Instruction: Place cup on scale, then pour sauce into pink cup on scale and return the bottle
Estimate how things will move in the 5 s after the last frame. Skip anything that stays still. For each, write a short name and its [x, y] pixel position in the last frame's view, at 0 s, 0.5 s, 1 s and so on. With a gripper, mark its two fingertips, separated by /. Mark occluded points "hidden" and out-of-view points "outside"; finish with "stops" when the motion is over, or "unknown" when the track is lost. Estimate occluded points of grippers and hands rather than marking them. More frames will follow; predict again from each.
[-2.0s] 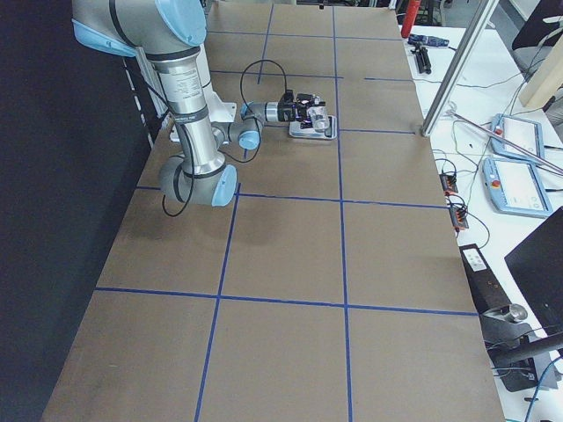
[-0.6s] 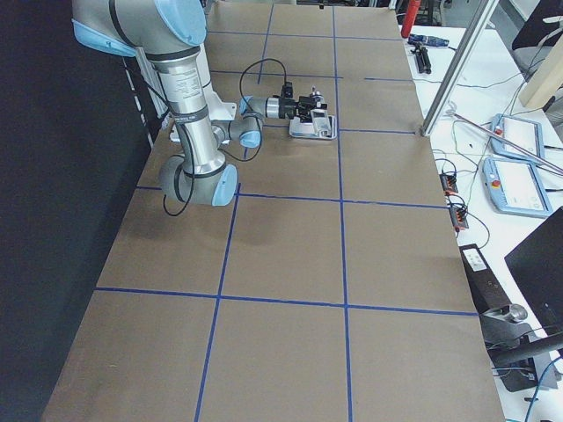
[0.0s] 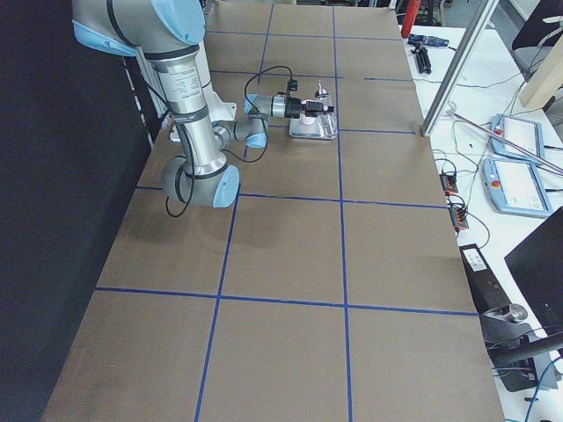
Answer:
clear glass sauce bottle with metal spout: [324, 112] [336, 129] [348, 146] [344, 157] [340, 169] [335, 174] [330, 173] [328, 175] [328, 178] stops
robot's left gripper: outside/[324, 6] outside/[324, 0] outside stops
robot's right gripper: [332, 114]/[334, 110] [346, 119]/[349, 122] [355, 142]/[359, 151] [349, 164]/[349, 177] [348, 172]/[347, 185] [344, 170]/[343, 183] [339, 170]/[338, 182] [336, 176]/[335, 188] stops

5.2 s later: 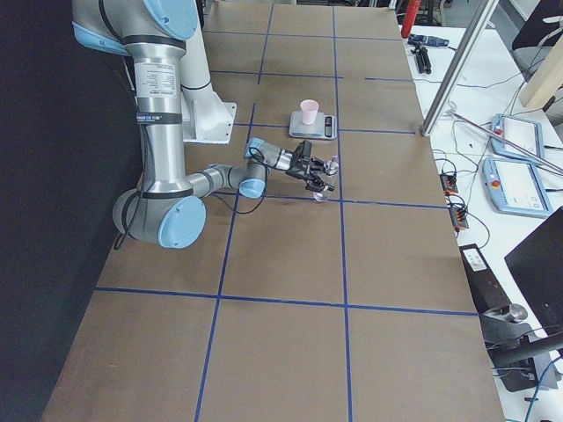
robot's right gripper: [335, 177]/[334, 189] [334, 177]/[333, 189] [334, 177]/[333, 189] [334, 174]/[333, 189] [333, 171]/[331, 188] [332, 171]/[331, 189] [330, 169]/[329, 187] [326, 169]/[325, 187] [319, 169]/[318, 187] [308, 165]/[308, 183] [301, 147]/[301, 166]

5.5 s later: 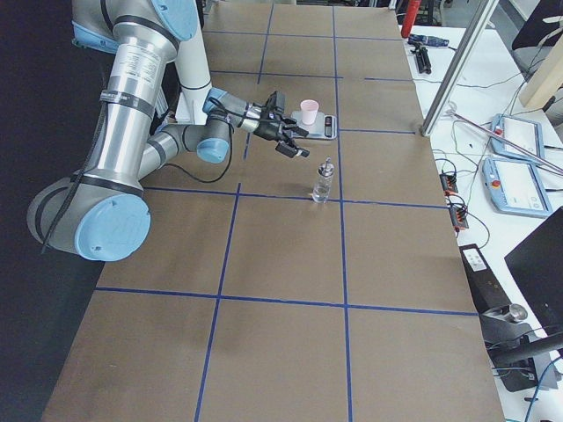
robot's right gripper: [309, 137]/[310, 155] [330, 169]/[334, 189] [329, 229]/[337, 255] [298, 260]/[308, 288] [293, 266]/[300, 295] [289, 272]/[294, 302] [288, 271]/[291, 302] [291, 270]/[293, 300] [291, 271]/[292, 302] [294, 268]/[295, 298] [305, 266]/[307, 297]

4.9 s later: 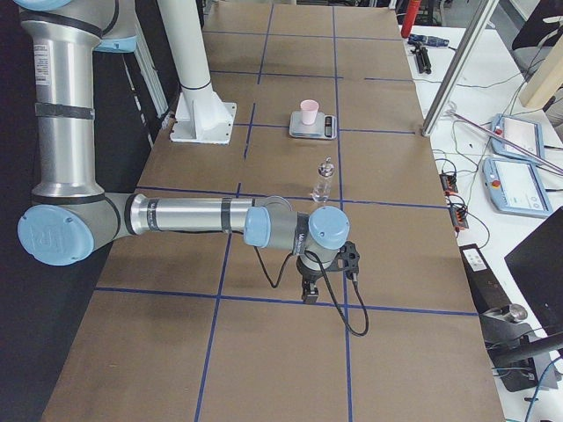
robot's right gripper: [303, 266]/[305, 297] [324, 268]/[328, 299] [341, 272]/[345, 303] [331, 265]/[333, 297] [318, 259]/[318, 290] [312, 262]/[313, 294] stops

